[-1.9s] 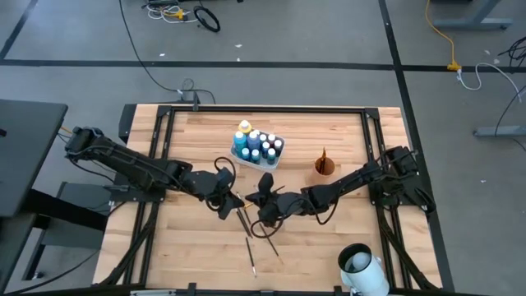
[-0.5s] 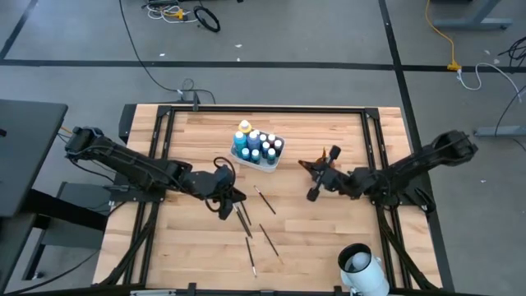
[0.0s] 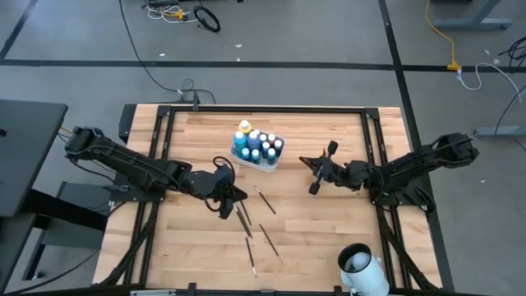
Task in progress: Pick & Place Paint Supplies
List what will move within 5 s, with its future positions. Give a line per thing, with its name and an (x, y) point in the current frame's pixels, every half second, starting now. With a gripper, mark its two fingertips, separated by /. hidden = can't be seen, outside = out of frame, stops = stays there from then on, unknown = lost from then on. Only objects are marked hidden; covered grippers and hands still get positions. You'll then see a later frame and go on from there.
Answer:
dark paintbrush: hidden hidden (226, 198) (226, 198) (226, 198) (226, 198) (226, 198) (226, 198) (229, 198) (240, 199) (251, 204)
thin black paintbrush: (244, 208) (244, 208) (244, 208) (244, 208) (244, 208) (244, 208) (244, 208) (244, 208) (247, 210) (261, 215) (263, 215)
dark paintbrush with silver ferrule: (242, 219) (242, 219) (242, 219) (242, 219) (242, 219) (242, 219) (242, 219) (242, 219) (245, 222) (258, 234) (260, 234)
robot's left gripper: (247, 195)/(247, 197) (247, 195)/(247, 197) (243, 188)/(244, 190) (220, 194)/(224, 198) (220, 208)/(223, 213) (218, 218)/(222, 224) (215, 219)/(220, 224) (216, 213)/(221, 217) (217, 216)/(218, 217) (228, 211)/(228, 211) (240, 211)/(240, 211)
robot's right gripper: (299, 158)/(299, 158) (298, 160)/(299, 157) (296, 194)/(294, 188) (290, 208)/(287, 196) (290, 208)/(287, 197) (291, 208)/(287, 197) (291, 208)/(287, 197) (291, 208)/(287, 197) (290, 207)/(287, 196) (264, 217)/(262, 208) (245, 211)/(243, 204)

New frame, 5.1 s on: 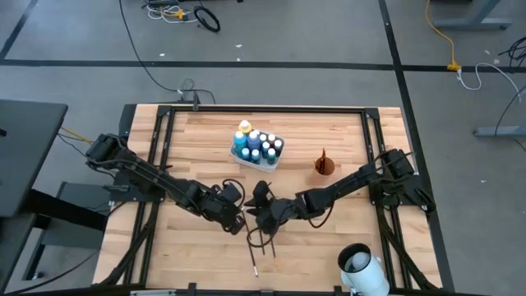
dark paintbrush: (253, 206) (260, 206) (266, 206) (281, 197) (306, 174) (319, 160) hidden (323, 164) stops
dark paintbrush with silver ferrule: (271, 193) (278, 191) (284, 188) (292, 185) (300, 182) (307, 178) stops
robot's left gripper: (240, 211)/(240, 211) (243, 213)/(243, 213) (245, 211)/(246, 214) (246, 202)/(248, 206) (247, 197)/(249, 201) (248, 196)/(249, 200) (250, 196)/(252, 200) (250, 196)/(252, 200) (244, 197)/(247, 200) (239, 197)/(245, 201) (234, 201)/(241, 204)
robot's right gripper: (247, 211)/(244, 205) (247, 206)/(246, 202) (250, 204)/(249, 204) (262, 205)/(262, 205) (291, 169)/(291, 168) (309, 152)/(310, 151) (308, 155)/(311, 151) (309, 163)/(312, 156) (302, 174)/(304, 167) stops

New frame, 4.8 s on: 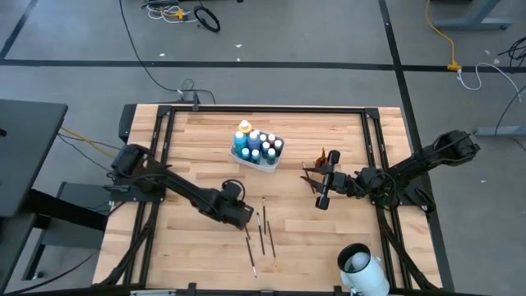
dark paintbrush: (245, 220) (245, 220) (244, 220) (244, 220) (245, 214) (248, 213) (248, 214) (249, 214) (241, 209) hidden (258, 197)
robot's left gripper: (235, 201)/(242, 204) (235, 197)/(240, 199) (237, 199)/(237, 199) (241, 193)/(241, 193) (251, 190)/(251, 190) (256, 189)/(256, 189) (251, 193)/(254, 195) (248, 192)/(254, 196) (250, 190)/(251, 190) (255, 183)/(255, 183) (262, 188)/(262, 188)
robot's right gripper: (301, 176)/(302, 169) (300, 177)/(302, 170) (300, 177)/(302, 170) (300, 184)/(301, 177) (285, 200)/(284, 191) (263, 206)/(264, 198) (261, 211)/(261, 203) (263, 211)/(264, 203) (266, 220)/(266, 212) (263, 212)/(263, 204) (249, 206)/(248, 197)

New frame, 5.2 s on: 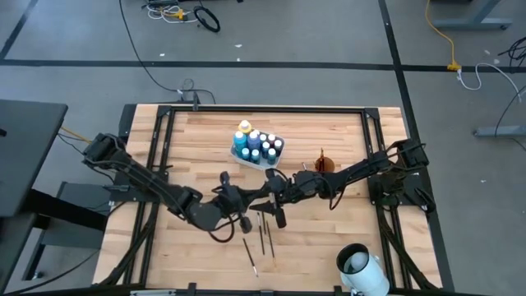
dark paintbrush: (258, 197) (256, 199) (255, 200) (277, 188) (322, 163) stops
robot's right gripper: (249, 207)/(248, 198) (248, 203)/(247, 196) (248, 202)/(248, 201) (272, 186)/(272, 186) (317, 157)/(318, 156) (321, 164)/(321, 163) (318, 169)/(319, 166) (314, 172)/(316, 164) (309, 217)/(308, 209) (317, 229)/(318, 221) (319, 218)/(321, 210)

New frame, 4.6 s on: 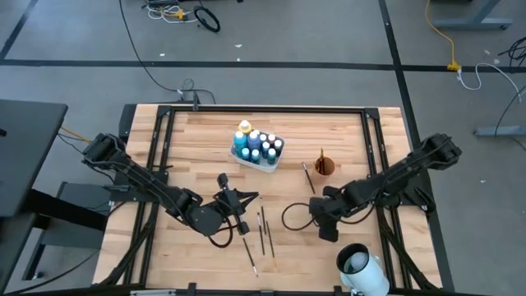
terracotta cup: (323, 170) (323, 170) (322, 168) (321, 164) (320, 164) (317, 164) stops
robot's right gripper: (320, 224)/(321, 216) (321, 219)/(323, 211) (315, 211)/(317, 205) (317, 202)/(319, 196) (327, 193)/(329, 187) (314, 198)/(316, 192) (318, 212)/(319, 207) (300, 217)/(300, 213) (308, 207)/(309, 203) (312, 200)/(314, 192) (306, 201)/(309, 192)

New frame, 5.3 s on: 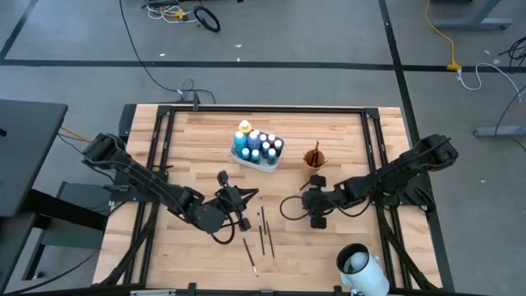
dark paintbrush with silver ferrule: (312, 179) (307, 187) (306, 181) (306, 177) hidden hidden hidden hidden (315, 160) stops
robot's left gripper: (258, 189)/(258, 191) (259, 187)/(259, 188) (259, 187)/(259, 188) (259, 187)/(259, 188) (259, 187)/(259, 189) (259, 187)/(259, 189) (259, 187)/(259, 189) (259, 188)/(260, 189) (261, 194)/(262, 196) (262, 197)/(262, 198) (261, 205)/(262, 207)
robot's right gripper: (302, 207)/(303, 199) (293, 214)/(291, 207) (297, 205)/(294, 198) (295, 197)/(292, 190) (293, 197)/(292, 194) (294, 197)/(294, 196) (287, 199)/(287, 199) (301, 162)/(301, 162) (307, 157)/(307, 157) (307, 162)/(309, 158) (304, 170)/(306, 163)

